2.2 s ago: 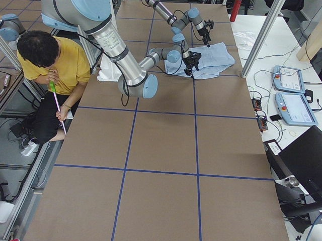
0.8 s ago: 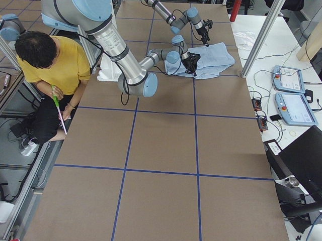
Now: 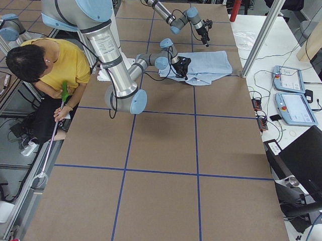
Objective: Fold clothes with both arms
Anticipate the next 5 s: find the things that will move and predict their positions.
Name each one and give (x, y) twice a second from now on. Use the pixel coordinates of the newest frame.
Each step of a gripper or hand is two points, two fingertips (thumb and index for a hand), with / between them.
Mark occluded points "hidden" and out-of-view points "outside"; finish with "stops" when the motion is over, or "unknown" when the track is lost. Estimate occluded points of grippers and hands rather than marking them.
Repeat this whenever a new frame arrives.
light blue shirt: (199, 67) (195, 70) (193, 72) stops
green-handled reacher tool: (53, 136) (43, 139) (35, 139) (33, 133) (30, 127) (33, 131) (37, 136) (44, 130) (50, 123) (57, 117) (58, 116)
hand on the left: (64, 91)/(68, 94) (64, 86)/(68, 90) (64, 82)/(68, 87) (64, 81)/(68, 86) (64, 80)/(68, 85) (65, 80)/(69, 86) (64, 81)/(68, 87) (60, 82)/(64, 87) (56, 83)/(60, 88) (52, 84)/(55, 88) (52, 84)/(55, 88)
hand on the right: (56, 110)/(55, 120) (51, 111)/(50, 119) (48, 110)/(46, 116) (46, 107)/(44, 113) (44, 104)/(41, 110) (46, 106)/(43, 111) (48, 108)/(46, 114) (50, 109)/(48, 116) (52, 110)/(51, 118) (53, 111)/(53, 120) (54, 110)/(54, 120)
robot's left gripper: (208, 42)/(207, 47) (208, 42)/(207, 47) (208, 42)/(207, 48) (206, 42)/(204, 47) (203, 38)/(200, 43) stops
robot's right gripper: (187, 79)/(187, 79) (179, 83)/(179, 83) (180, 83)/(180, 83) (182, 71)/(179, 76) (176, 66)/(174, 73) (170, 69)/(170, 74) (169, 72)/(170, 76) (169, 74)/(170, 77) (170, 77)/(172, 80) (173, 85)/(175, 88) (173, 87)/(176, 91)

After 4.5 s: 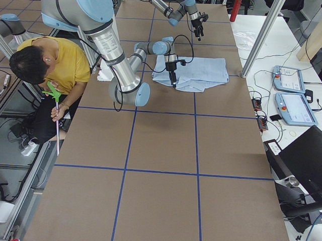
green-handled reacher tool: (57, 117) (58, 116) (60, 117) (63, 117) (65, 118) (64, 122) (63, 124) (63, 126) (63, 127) stops
hand on the left: (52, 84)/(55, 88) (52, 84)/(55, 88) (56, 91)/(57, 96) (61, 100)/(60, 105) (65, 108)/(62, 114) (63, 111)/(60, 116) (63, 115)/(58, 118) (63, 118)/(58, 120) (62, 119)/(58, 122) (60, 121)/(57, 124) (59, 121)/(56, 126)
hand on the right: (53, 111)/(53, 120) (54, 111)/(54, 120) (58, 115)/(58, 125) (61, 120)/(62, 129) (64, 125)/(66, 134) (64, 126)/(65, 133) (63, 126)/(65, 133) stops
robot's right gripper: (173, 85)/(175, 87) (173, 88)/(176, 91) (170, 74)/(171, 80) (160, 74)/(162, 79) (159, 77)/(161, 79) (162, 77)/(162, 78) (164, 78)/(164, 78) (161, 86)/(162, 86) (165, 80)/(165, 84) (178, 72)/(178, 78) (181, 75)/(182, 80)

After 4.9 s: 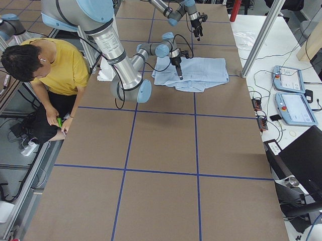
hand on the left: (58, 122)/(56, 126) (60, 120)/(56, 124) (59, 118)/(56, 122) (57, 117)/(55, 121) (57, 118)/(54, 123) (58, 117)/(54, 122) (58, 116)/(54, 121) (59, 114)/(55, 119) (63, 113)/(57, 118) (64, 113)/(58, 118) (64, 114)/(59, 120)
robot's right gripper: (181, 74)/(182, 80) (181, 77)/(182, 82) (182, 78)/(184, 83) (187, 84)/(189, 87) (190, 82)/(192, 86) (181, 75)/(183, 80) (179, 77)/(182, 81) (181, 79)/(185, 83) (183, 77)/(186, 81) (183, 79)/(186, 82) (185, 83)/(189, 87)

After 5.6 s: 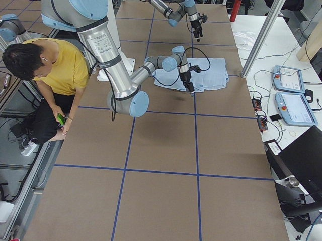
hand on the right: (63, 128)/(64, 135) (63, 128)/(64, 135) (63, 128)/(65, 135) (63, 127)/(65, 134) (63, 125)/(65, 131) (65, 122)/(66, 128) (67, 119)/(67, 125) stops
robot's left gripper: (201, 38)/(199, 42) (202, 38)/(199, 42) (191, 42)/(189, 45) (170, 50)/(169, 54) (165, 55)/(165, 59) (164, 57)/(163, 61) stops
robot's right gripper: (188, 93)/(193, 96) (190, 83)/(193, 90) (188, 74)/(189, 83) (186, 80)/(185, 90) (186, 79)/(184, 90) (186, 79)/(184, 89) (185, 79)/(183, 89) (179, 72)/(174, 82) (163, 70)/(158, 74) (160, 71)/(155, 75) (161, 71)/(155, 75)

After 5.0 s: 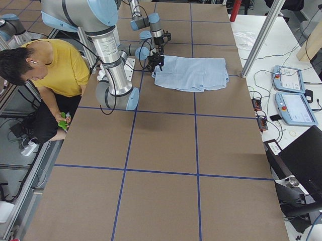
light blue shirt: (192, 74) (192, 74) (192, 74) (192, 74) (192, 74) (192, 74) (189, 72) (181, 69) (173, 65) (177, 64) (183, 64)
green-handled reacher tool: (65, 126) (65, 126) (64, 126) (64, 127) (63, 131) (63, 134) stops
hand on the left: (65, 119)/(62, 124) (65, 119)/(62, 123) (64, 118)/(61, 123) (64, 120)/(61, 125) (65, 125)/(61, 130) (66, 131)/(61, 134) (66, 133)/(61, 136) (66, 131)/(61, 135) stops
hand on the right: (66, 119)/(67, 125) (66, 119)/(67, 124) (66, 118)/(66, 124) (66, 120)/(66, 126) (66, 124)/(66, 130) (66, 128)/(66, 133) (66, 130)/(66, 134) (67, 128)/(67, 133) (67, 126)/(67, 131) outside outside
robot's left gripper: (163, 59)/(163, 59) (163, 59)/(163, 59) (163, 59)/(163, 59) (163, 59)/(163, 59) (163, 59)/(163, 59) (163, 59)/(163, 59) (160, 52)/(160, 52) (152, 36)/(152, 36) (162, 37)/(162, 37) (183, 35)/(183, 35) (197, 43)/(197, 44)
robot's right gripper: (161, 71)/(155, 75) (160, 72)/(154, 75) (160, 73)/(153, 76) (160, 73)/(154, 77) (160, 73)/(155, 76) (159, 73)/(159, 73) (160, 67)/(160, 67) (151, 57)/(151, 57) (159, 53)/(159, 53) (178, 54)/(178, 54) (195, 59)/(195, 59)

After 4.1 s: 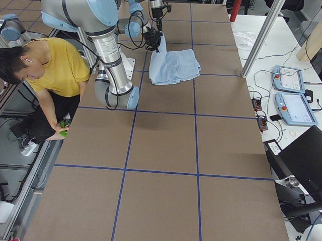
light blue shirt: (172, 65) (178, 64) (183, 64) (188, 64) stops
hand on the left: (67, 129)/(61, 133) (67, 129)/(61, 133) (66, 130)/(61, 133) (66, 130)/(61, 133) (65, 129)/(60, 132) (65, 129)/(59, 131) (65, 126)/(60, 128) stops
robot's left gripper: (164, 37)/(164, 37) (185, 36)/(185, 36) (197, 44)/(197, 45) (201, 49)/(201, 49) (204, 39)/(203, 45) (205, 30)/(202, 36) (205, 29)/(202, 35) stops
robot's right gripper: (161, 53)/(161, 53) (181, 55)/(181, 55) (196, 60)/(196, 60) (204, 61)/(202, 64) (203, 53)/(198, 62) (189, 53)/(185, 61) (182, 54)/(179, 61) (180, 54)/(177, 60) (179, 56)/(178, 58) (183, 55)/(183, 55) (200, 56)/(200, 56)

